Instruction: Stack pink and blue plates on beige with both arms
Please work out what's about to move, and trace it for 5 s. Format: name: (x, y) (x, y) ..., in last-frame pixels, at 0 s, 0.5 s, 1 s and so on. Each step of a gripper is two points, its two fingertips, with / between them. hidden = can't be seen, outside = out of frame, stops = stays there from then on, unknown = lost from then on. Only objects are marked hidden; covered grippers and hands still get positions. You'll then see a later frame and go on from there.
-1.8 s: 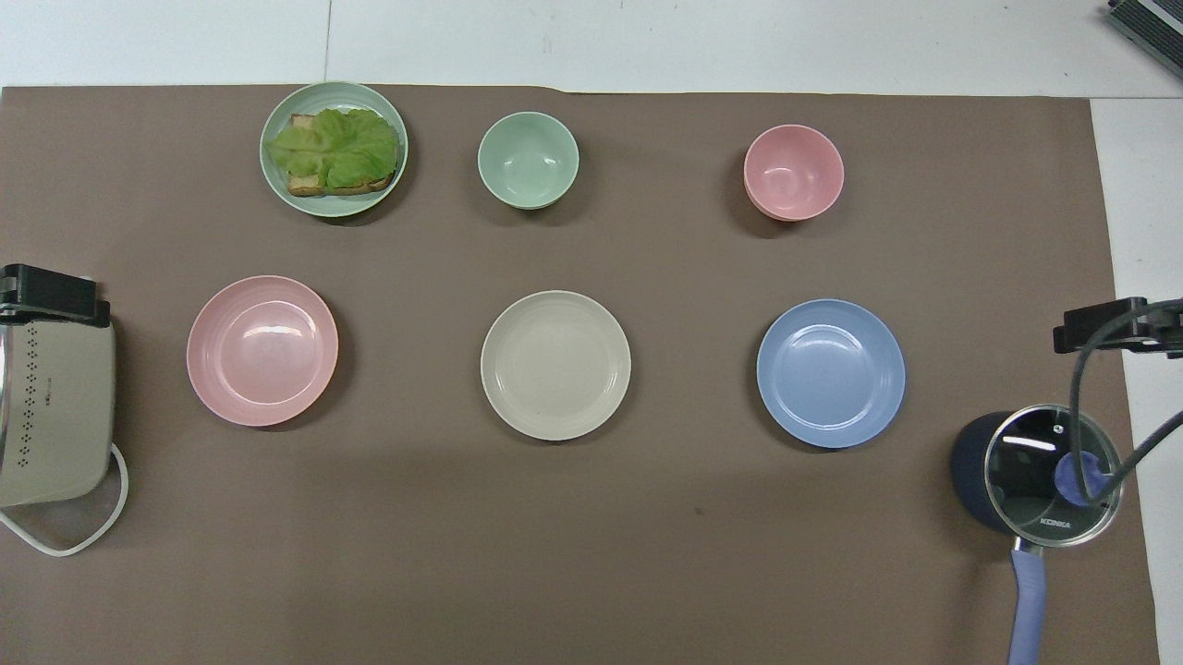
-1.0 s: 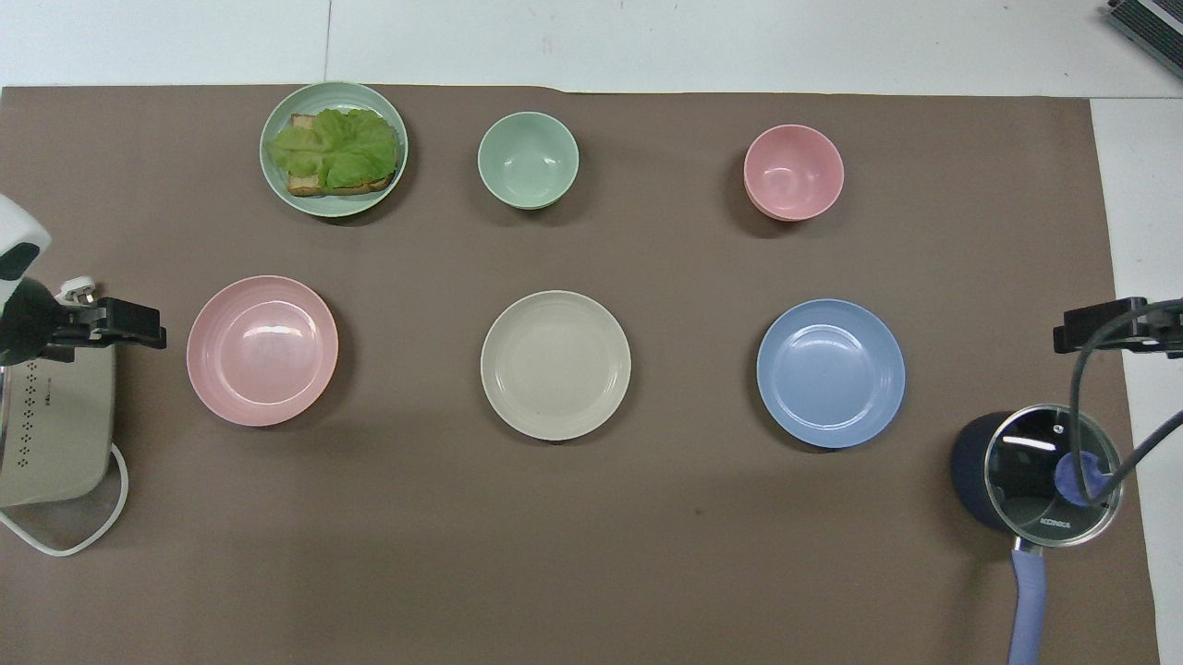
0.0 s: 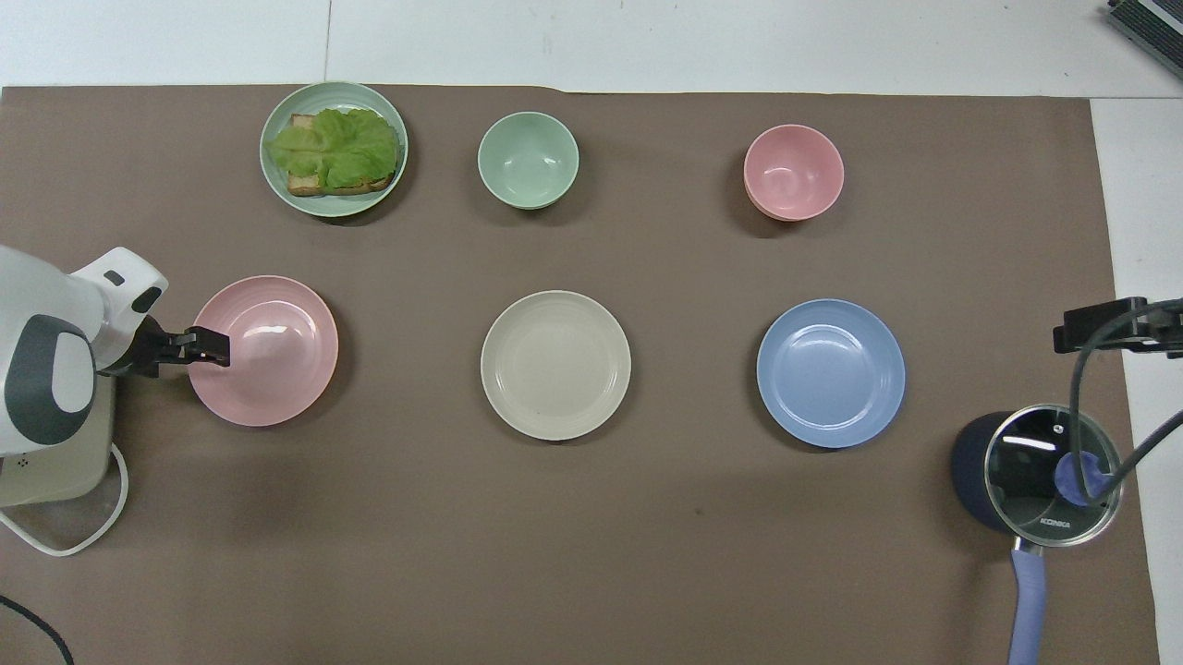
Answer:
pink plate: (263, 349) (263, 349) (266, 353) (311, 338) (429, 330) (526, 335) (558, 353) (555, 362) stops
robot's left gripper: (212, 357)/(143, 368) (206, 363)/(161, 370) (185, 368)/(181, 369) (235, 343)/(232, 343) (355, 342)/(352, 343) (465, 350)/(462, 351) (481, 367)/(478, 368) (493, 363)/(462, 372) (439, 312)/(372, 326) (242, 261)/(160, 268) (160, 254)/(60, 258)

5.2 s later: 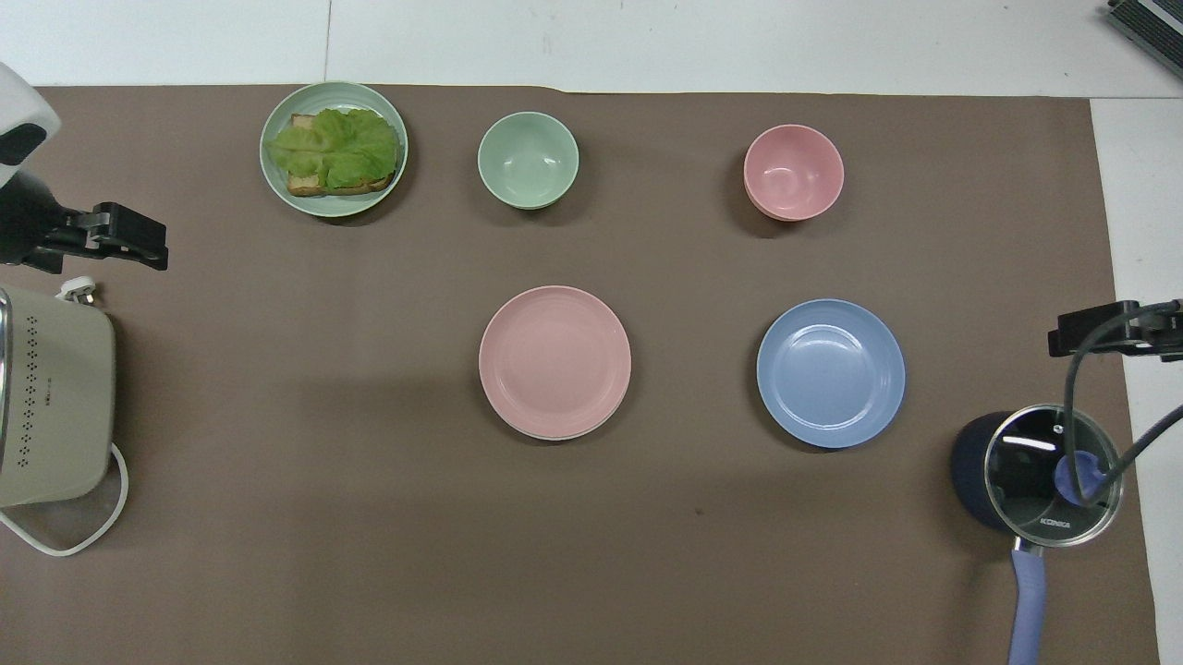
robot's left gripper: (136, 254)/(29, 257) (105, 300)/outside (101, 308)/outside stops
robot's right gripper: (1162, 349)/(1058, 344) (1161, 349)/(1058, 344) (1162, 350)/(1058, 345) (1161, 351)/(1058, 345) (1161, 351)/(1058, 346) (1161, 352)/(1058, 347) (1161, 353)/(1058, 347) (1113, 352)/(1019, 350) (1018, 346)/(941, 354) (954, 358)/(890, 368) (930, 376)/(874, 387)

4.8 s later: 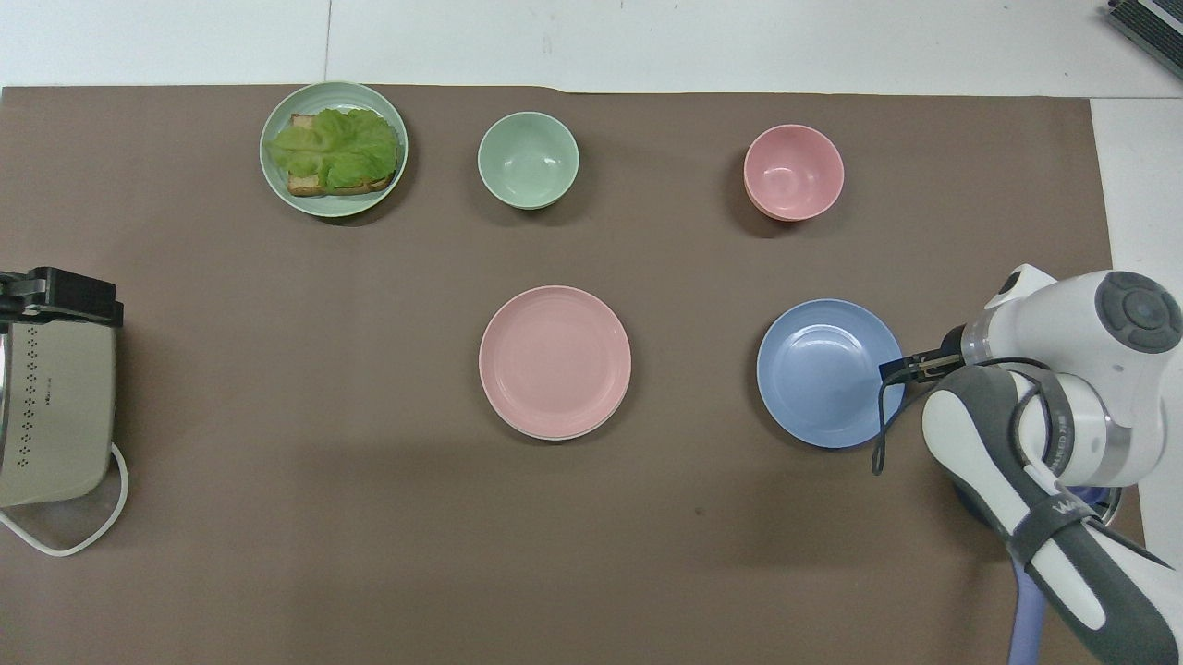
blue plate: (830, 373) (830, 373) (837, 373) (840, 360) (788, 333) (650, 319) (570, 339) (549, 350) (552, 357) stops
robot's right gripper: (940, 373)/(880, 384) (915, 379)/(881, 386) (903, 376)/(898, 377) (919, 336)/(916, 337) (806, 325)/(802, 325) (679, 331)/(675, 330) (635, 355)/(632, 354) (623, 363)/(620, 362) (630, 369)/(620, 367) (666, 356)/(604, 347) (777, 282)/(708, 272)

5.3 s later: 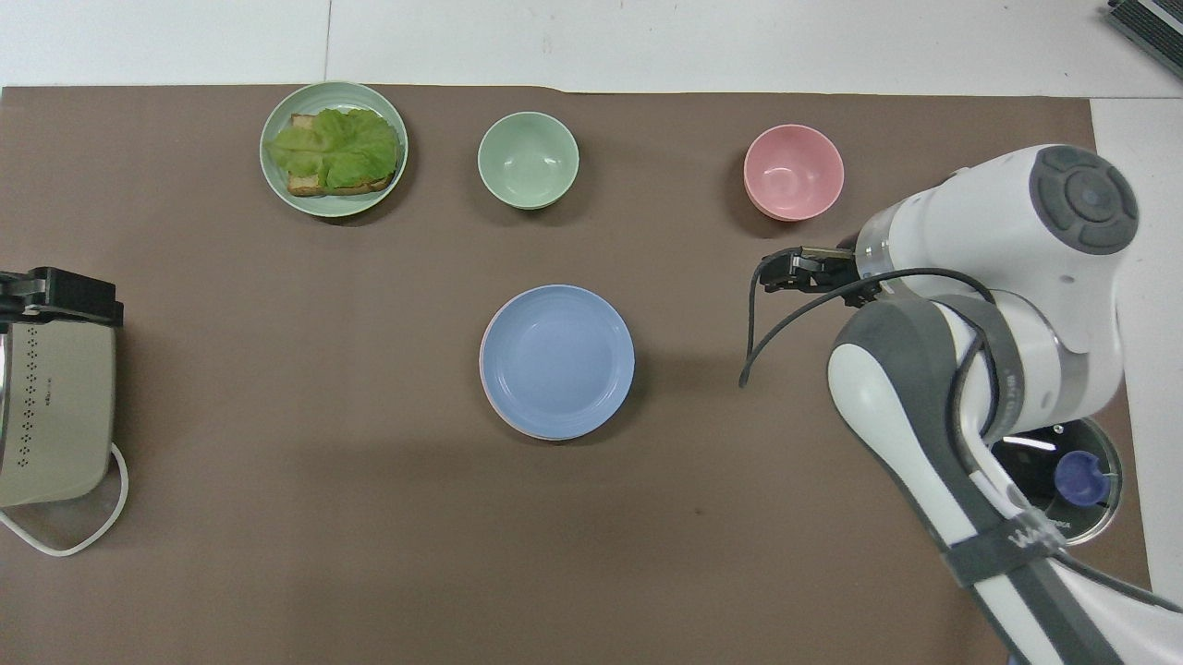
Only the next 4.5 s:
robot's right gripper: (841, 296)/(769, 283) (942, 315)/(867, 304) (1058, 314)/(973, 306) (1163, 322)/(1058, 314) (1169, 329)/(1061, 323) (1158, 335)/(1052, 330) (1156, 341)/(1050, 336) (1154, 349)/(1048, 344) stops

